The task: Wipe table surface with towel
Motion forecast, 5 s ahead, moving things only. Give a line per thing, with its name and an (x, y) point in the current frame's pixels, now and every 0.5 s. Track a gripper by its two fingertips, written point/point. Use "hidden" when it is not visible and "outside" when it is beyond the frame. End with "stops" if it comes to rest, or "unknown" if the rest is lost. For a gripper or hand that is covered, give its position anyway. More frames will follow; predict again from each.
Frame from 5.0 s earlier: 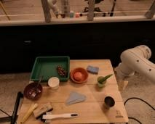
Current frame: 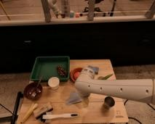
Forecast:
robot's right gripper: (85, 106)/(79, 89) (84, 107)/(78, 90) (82, 108)/(77, 91) (81, 108)/(77, 92) (80, 108)/(77, 92) (80, 108)/(77, 92) (80, 107)/(77, 91) stops

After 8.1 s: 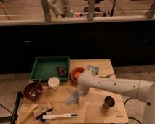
grey towel: (76, 98) (76, 98) (76, 98) (76, 99) (76, 100) (77, 100) (78, 99) (80, 99) (81, 97) (79, 97) (75, 99)
robot's right gripper: (81, 106)/(78, 90) (81, 106)/(78, 90) (81, 106)/(79, 90) (80, 106)/(76, 91) (77, 106)/(74, 94) (76, 101)/(75, 98) (76, 99)/(76, 98) (79, 98)/(79, 97) (81, 96)/(80, 95) (81, 95)/(81, 94) (73, 98)/(73, 97)

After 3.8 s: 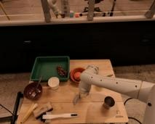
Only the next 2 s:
grey towel: (80, 98) (81, 96) (77, 97) (73, 101) (81, 102)
robot's right gripper: (81, 97)/(80, 96) (82, 95)/(81, 94) (77, 96)/(77, 95) (72, 101)/(72, 100) (81, 100)/(81, 99)

